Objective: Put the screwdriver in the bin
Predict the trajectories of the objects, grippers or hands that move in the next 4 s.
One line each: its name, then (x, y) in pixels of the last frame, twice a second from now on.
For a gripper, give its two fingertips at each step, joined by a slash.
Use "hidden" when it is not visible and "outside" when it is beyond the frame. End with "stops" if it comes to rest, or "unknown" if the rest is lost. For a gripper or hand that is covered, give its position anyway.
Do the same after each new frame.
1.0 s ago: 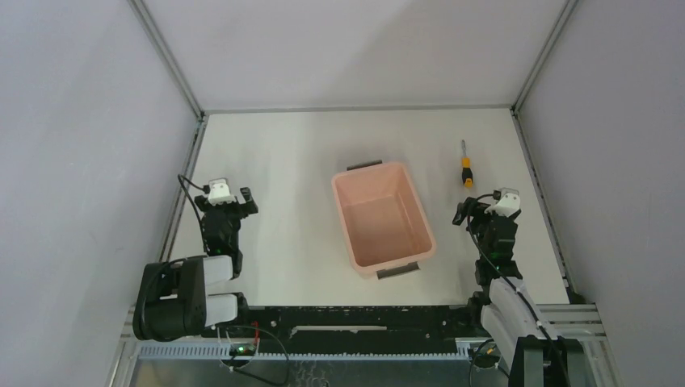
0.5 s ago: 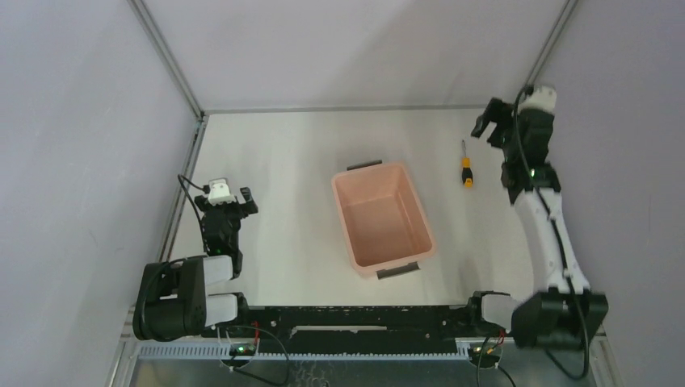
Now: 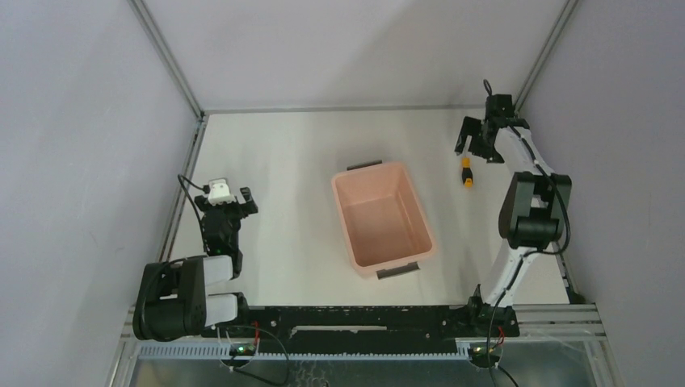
yellow and black screwdriver: (466, 166) (466, 166) (473, 153) (455, 132) (386, 176) (378, 218) (378, 226) stops
right gripper: (458, 152)/(474, 154) (460, 175)/(472, 177) (468, 167)/(479, 169) (449, 153)/(460, 155) (385, 200)/(397, 199) (377, 237)/(390, 235) (369, 239)/(390, 237) (394, 215)/(418, 216) (449, 174)/(470, 180)

